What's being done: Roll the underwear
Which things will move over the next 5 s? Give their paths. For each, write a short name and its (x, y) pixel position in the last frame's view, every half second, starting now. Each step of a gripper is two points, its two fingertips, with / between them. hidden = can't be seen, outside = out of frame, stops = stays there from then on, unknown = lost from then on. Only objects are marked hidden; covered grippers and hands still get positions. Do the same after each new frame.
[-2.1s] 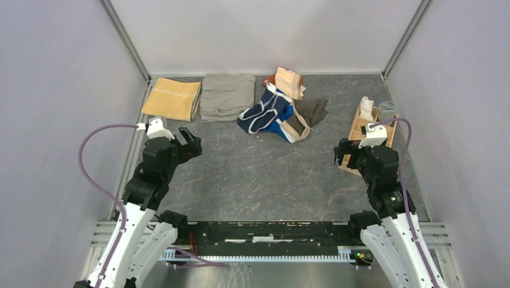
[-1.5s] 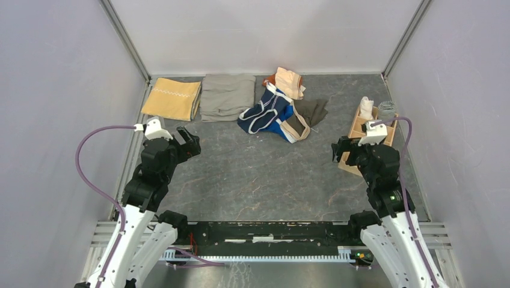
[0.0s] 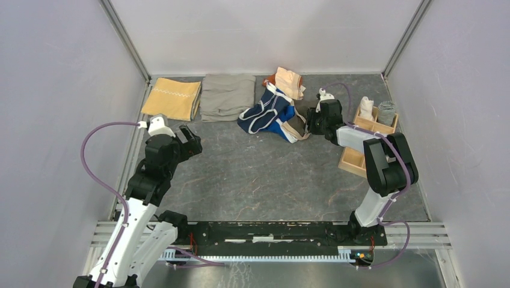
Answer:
olive underwear with beige waistband: (304, 119) (306, 119) (307, 125) (291, 162) (275, 197) stops
robot's left gripper: (177, 146)/(198, 138) (177, 146)/(198, 138) (177, 146)/(197, 138) (179, 145)/(199, 137) (184, 143)/(204, 137) (204, 146)/(223, 144) (259, 175)/(277, 185) (285, 183)/(300, 195) (288, 188)/(298, 199) (288, 188)/(294, 195) (289, 188)/(289, 188)
robot's right gripper: (305, 126)/(314, 127) (315, 127)/(315, 127) (321, 112)/(321, 112) (287, 141)/(287, 141) (278, 168)/(284, 160) (299, 161)/(312, 153) (313, 175)/(322, 175) (311, 183)/(320, 184) (314, 184)/(323, 185) (315, 183)/(323, 184) (311, 185)/(320, 186)

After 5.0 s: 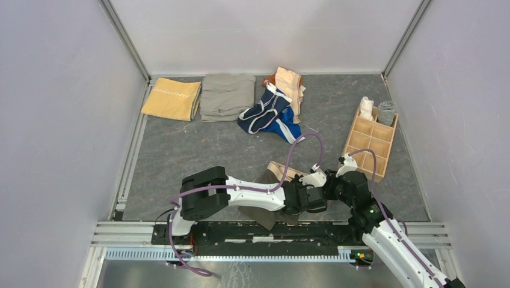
olive underwear with beige waistband: (277, 196) (277, 196) (277, 196) (277, 196) (277, 193) (278, 180) (274, 175) (269, 181) (270, 178) (265, 173) (264, 172)
robot's left gripper: (289, 187)/(289, 187) (288, 188)/(288, 188) (289, 188)/(289, 188) (290, 189)/(290, 189) (286, 182)/(286, 182) (255, 160)/(255, 160) (228, 162)/(228, 162) (223, 164)/(223, 164) (231, 150)/(231, 150) (221, 147)/(231, 146) (244, 164)/(244, 164)
robot's right gripper: (310, 185)/(319, 186) (304, 187)/(312, 188) (302, 186)/(307, 187) (301, 184)/(303, 184) (304, 178)/(304, 178) (315, 166)/(315, 166) (315, 160)/(315, 160) (313, 164)/(313, 164) (311, 166)/(311, 166) (309, 161)/(320, 158) (293, 180)/(294, 179)

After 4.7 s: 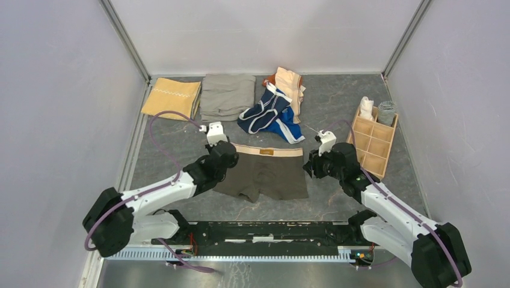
olive underwear with beige waistband: (264, 172) (264, 172) (266, 167) (269, 168) (271, 179) (269, 183) (266, 182) (261, 178) (261, 178) (259, 172) (256, 169)
robot's left gripper: (227, 148)/(231, 147) (241, 170)/(241, 170) (239, 173)/(239, 173) (239, 163)/(239, 163) (241, 164)/(241, 164) (240, 168)/(240, 168) (240, 161)/(240, 161) (244, 146)/(244, 146) (246, 164)/(246, 164) (249, 168)/(249, 168) (245, 159)/(246, 158)
robot's right gripper: (303, 166)/(309, 164) (290, 187)/(290, 187) (296, 177)/(296, 177) (299, 181)/(299, 181) (277, 207)/(277, 206) (297, 185)/(297, 185) (288, 197)/(288, 197) (281, 193)/(282, 192) (287, 193)/(289, 191) (287, 194)/(291, 191) (287, 191)/(296, 183)

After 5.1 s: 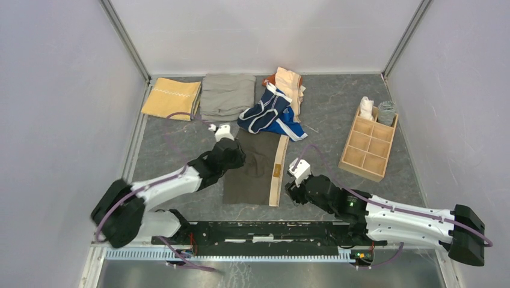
robot's left gripper: (239, 156)/(245, 155) (216, 183)/(228, 177) (210, 194)/(222, 185) (210, 195)/(222, 186) (212, 197)/(224, 188) (214, 196)/(226, 188) (212, 199)/(223, 191) (215, 202)/(221, 197) (220, 196)/(222, 195) (219, 192)/(219, 192) (217, 197)/(217, 197)
robot's right gripper: (285, 190)/(294, 180) (276, 206)/(280, 192) (271, 212)/(271, 197) (273, 207)/(273, 195) (272, 201)/(272, 201) (265, 204)/(265, 204) (264, 201)/(264, 201) (263, 201)/(263, 201) (264, 201)/(264, 201) (266, 203)/(266, 203) (264, 225)/(264, 225)

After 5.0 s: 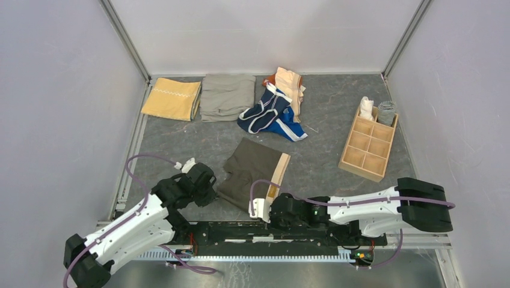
olive underwear with beige waistband: (253, 175) (252, 177) (253, 168) (253, 165) (254, 163) stops
robot's left gripper: (218, 196)/(218, 196) (214, 187)/(214, 187) (224, 160)/(224, 160) (232, 144)/(232, 144) (239, 142)/(239, 142) (239, 141)/(239, 141) (240, 143)/(240, 143) (241, 144)/(241, 144) (244, 139)/(244, 139) (246, 140)/(246, 140) (242, 137)/(252, 134)
robot's right gripper: (265, 224)/(265, 224) (259, 222)/(259, 222) (267, 193)/(267, 193) (272, 180)/(272, 180) (276, 175)/(276, 175) (277, 171)/(277, 171) (278, 171)/(278, 171) (281, 169)/(284, 165) (283, 162)/(284, 161) (280, 169)/(280, 169) (282, 173)/(282, 173)

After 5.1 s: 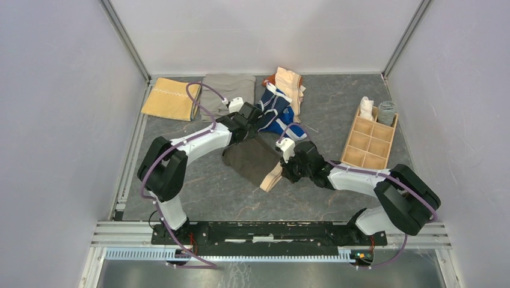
robot's left gripper: (241, 137)/(252, 133) (245, 152)/(246, 152) (247, 153)/(247, 153) (271, 163)/(271, 163) (267, 180)/(267, 180) (268, 181)/(268, 181) (268, 169)/(268, 169) (241, 167)/(241, 167) (233, 161)/(233, 161) (224, 168)/(224, 168) (221, 165)/(221, 165)
robot's right gripper: (282, 173)/(282, 173) (281, 169)/(281, 169) (280, 171)/(280, 171) (280, 170)/(280, 170) (280, 170)/(280, 170) (280, 171)/(280, 171) (278, 169)/(278, 169) (266, 186)/(266, 186) stops

